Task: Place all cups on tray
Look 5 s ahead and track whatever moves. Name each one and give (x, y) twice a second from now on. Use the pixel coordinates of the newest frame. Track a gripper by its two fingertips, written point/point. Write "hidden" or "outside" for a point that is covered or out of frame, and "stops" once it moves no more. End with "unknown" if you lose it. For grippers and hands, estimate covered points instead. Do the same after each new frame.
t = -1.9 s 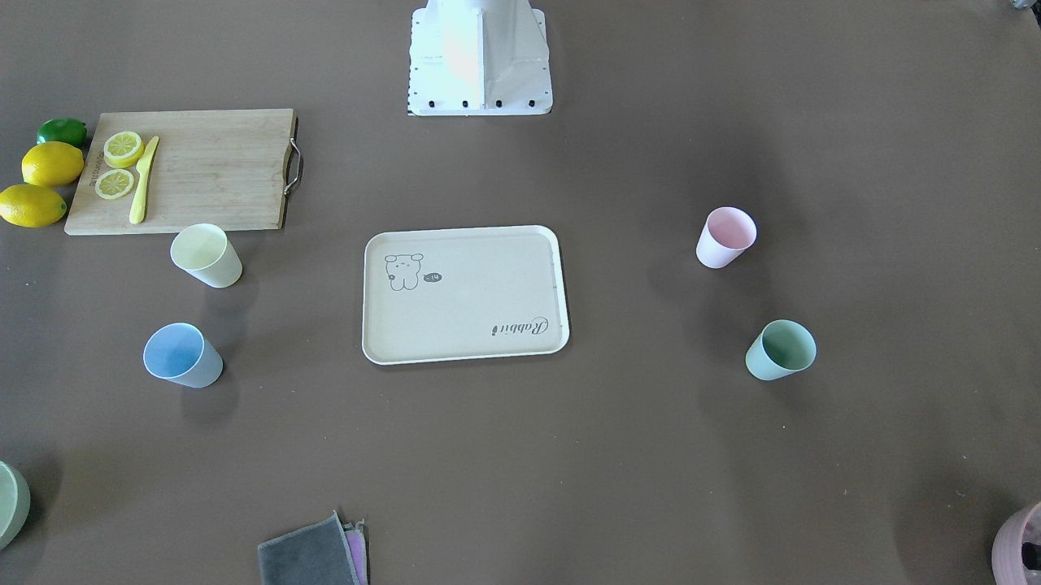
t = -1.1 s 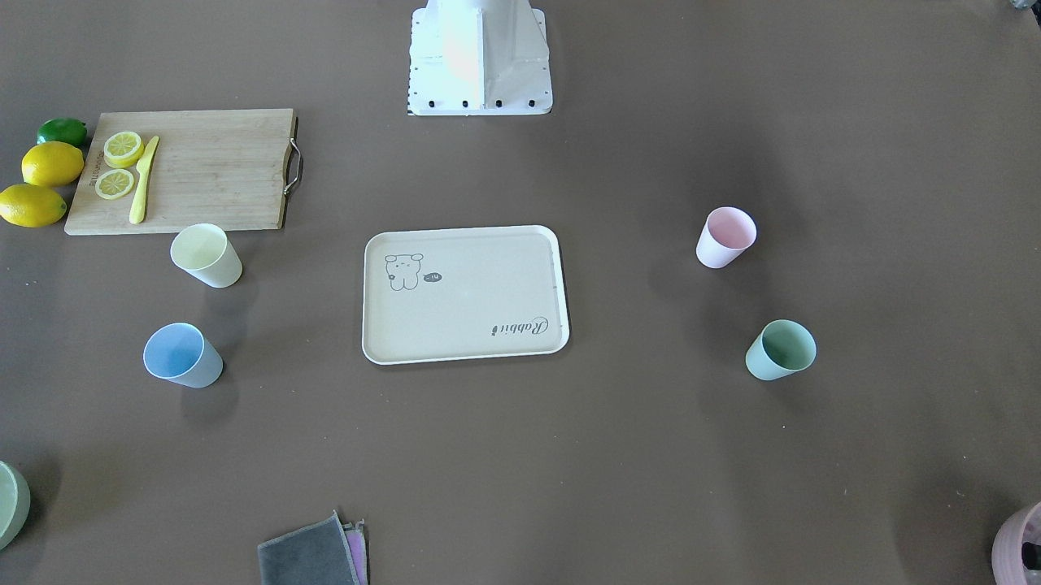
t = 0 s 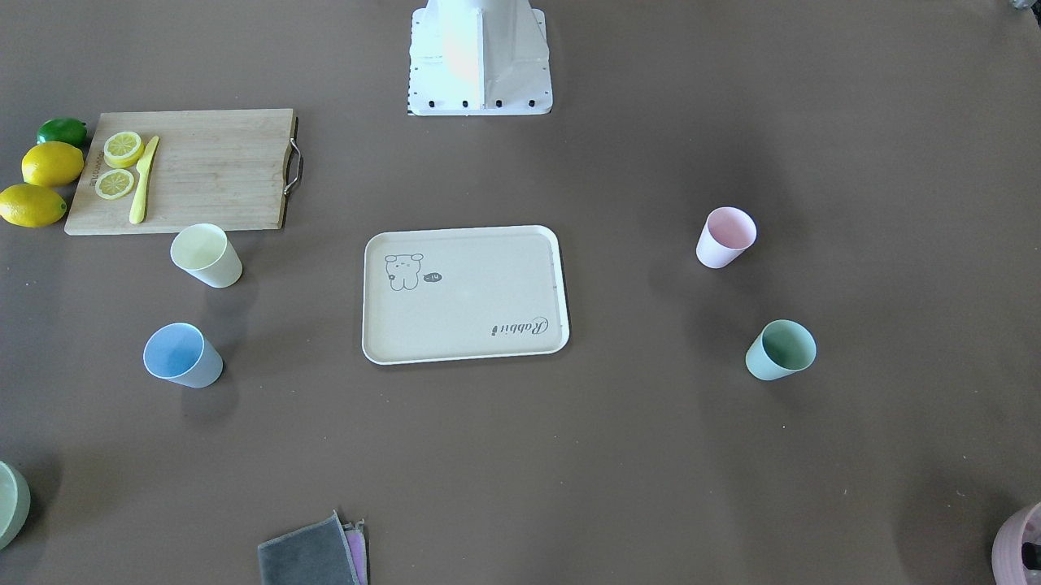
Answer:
robot's left gripper: outside outside outside outside/(988, 244) (951, 266)/(893, 251) (888, 249)/(832, 238) (885, 245)/(828, 235) (883, 244)/(827, 233) (841, 236)/(788, 225) (798, 229)/(746, 219) (787, 229)/(736, 219)
robot's right gripper: outside outside outside outside outside outside (123, 243)/(58, 251) (177, 248)/(115, 258) (193, 253)/(133, 263) (194, 254)/(134, 264) (199, 255)/(144, 264)

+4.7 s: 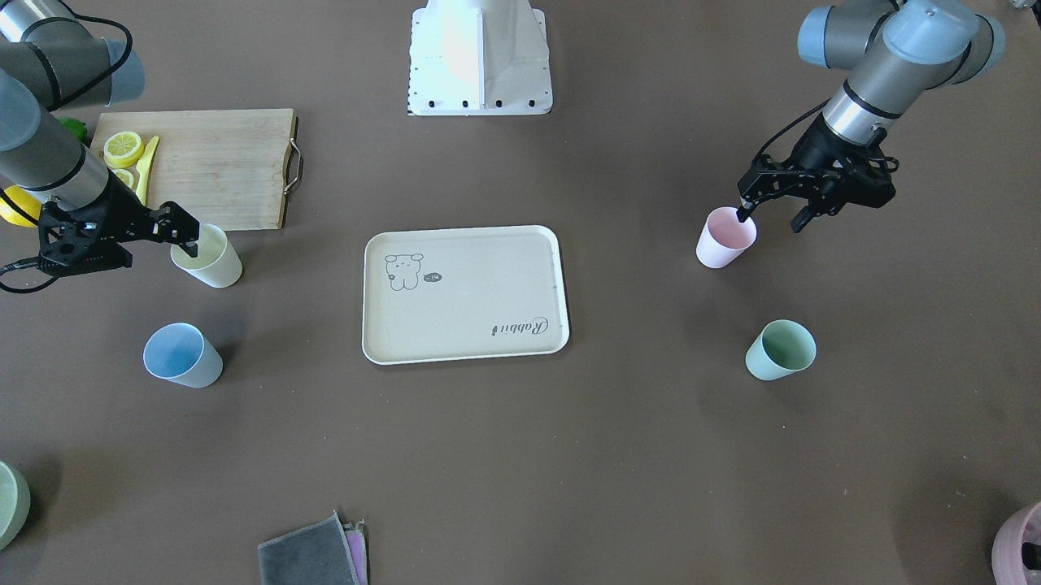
pale yellow cup: (207, 255) (215, 253) (223, 250) (245, 248) (276, 249) (329, 256) (381, 260) (396, 264) stops
pink cup: (725, 237) (725, 237) (725, 237) (724, 237) (719, 236) (701, 235) (635, 243) (590, 239) (554, 231) (518, 222) (517, 230)
robot's left gripper: (792, 229)/(741, 219) (785, 229)/(736, 220) (779, 234)/(737, 226) (772, 240)/(733, 233) (739, 237)/(734, 236) (728, 242)/(726, 241) (658, 249)/(656, 249) (593, 237)/(591, 237) (548, 219)/(546, 219) (535, 220)/(533, 220) (538, 227)/(537, 227)
robot's right gripper: (196, 254)/(135, 263) (196, 259)/(168, 264) (210, 260)/(207, 260) (217, 256)/(215, 257) (254, 259)/(252, 260) (312, 264)/(310, 265) (372, 265)/(369, 266) (387, 275)/(375, 277) (409, 279)/(355, 282) (349, 301)/(282, 308) (241, 336)/(168, 339)

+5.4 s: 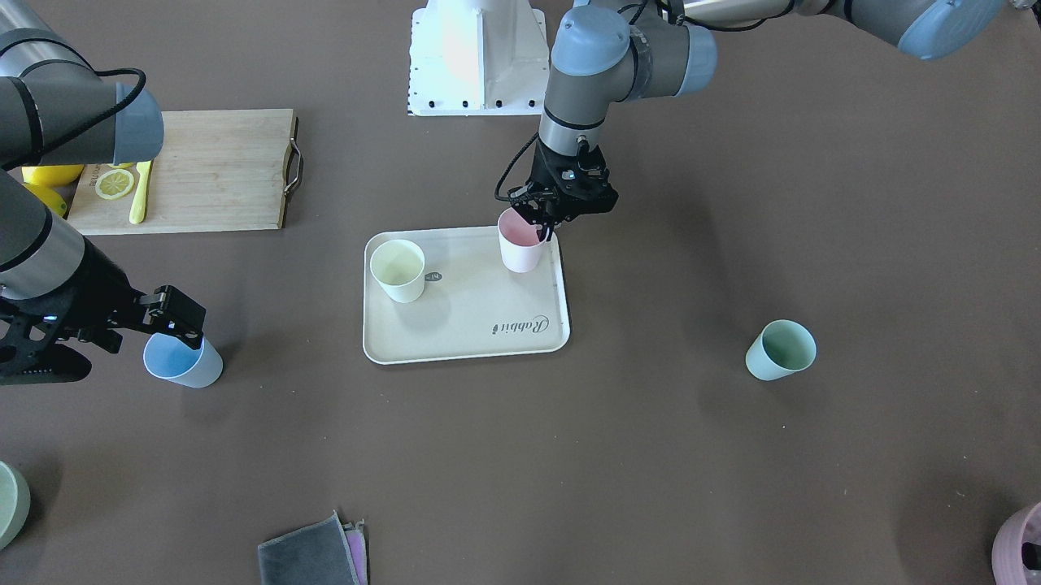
blue cup: (182, 354) (182, 354) (182, 354) (192, 355) (205, 357) (236, 352) (290, 338) (333, 326) (358, 318) (374, 310) (385, 306)
robot's left gripper: (546, 239)/(544, 239) (549, 245)/(540, 246) (559, 245)/(524, 247) (573, 252)/(527, 254) (608, 269)/(559, 270) (697, 302)/(644, 301) (800, 331)/(745, 326) (847, 365)/(794, 357) (864, 354)/(813, 346) (840, 352)/(793, 345) (800, 348)/(774, 345)
robot's right gripper: (198, 342)/(123, 346) (165, 360)/(88, 365) (155, 362)/(85, 366) (188, 347)/(124, 352) (193, 355)/(163, 357) (194, 359)/(192, 359) (246, 341)/(245, 341) (312, 323)/(310, 323) (332, 315)/(330, 315) (350, 309)/(348, 309) (365, 303)/(363, 303)

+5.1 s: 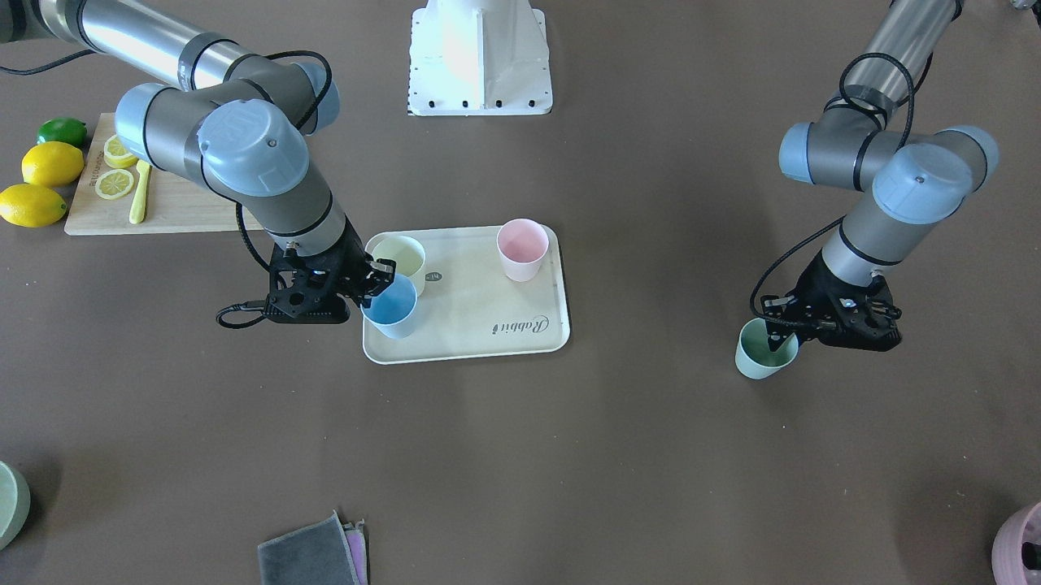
green cup: (766, 346) (717, 335) (668, 325) (612, 311) (537, 294) (523, 303) (520, 310) stops
robot's left gripper: (794, 349)/(773, 346) (765, 354)/(763, 354) (715, 333)/(713, 333) (621, 306)/(619, 306) (558, 295)/(556, 295) (538, 312)/(537, 312) (553, 309)/(518, 310) (640, 311)/(575, 306) (816, 315)/(746, 311) (925, 314)/(853, 310) outside/(981, 281)
robot's right gripper: (367, 303)/(366, 303) (369, 309)/(367, 309) (384, 314)/(375, 314) (401, 318)/(344, 313) (362, 325)/(298, 319) (336, 328)/(272, 323) (272, 327)/(207, 324) (116, 299)/(50, 301) (25, 309)/outside outside outside

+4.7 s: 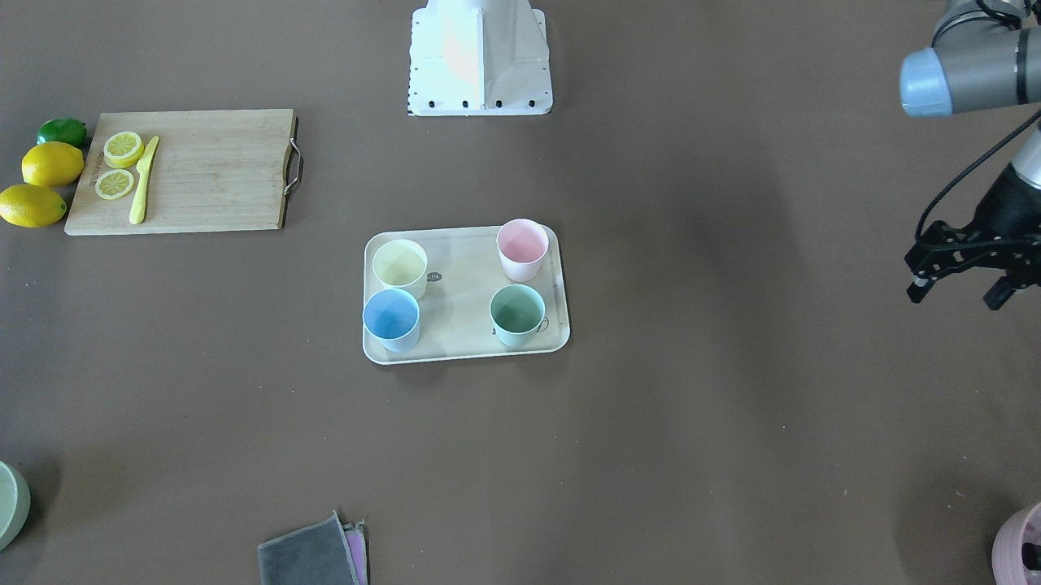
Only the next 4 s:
robot's left gripper: (990, 305)/(917, 298) outside/(1002, 272) outside outside outside outside stops

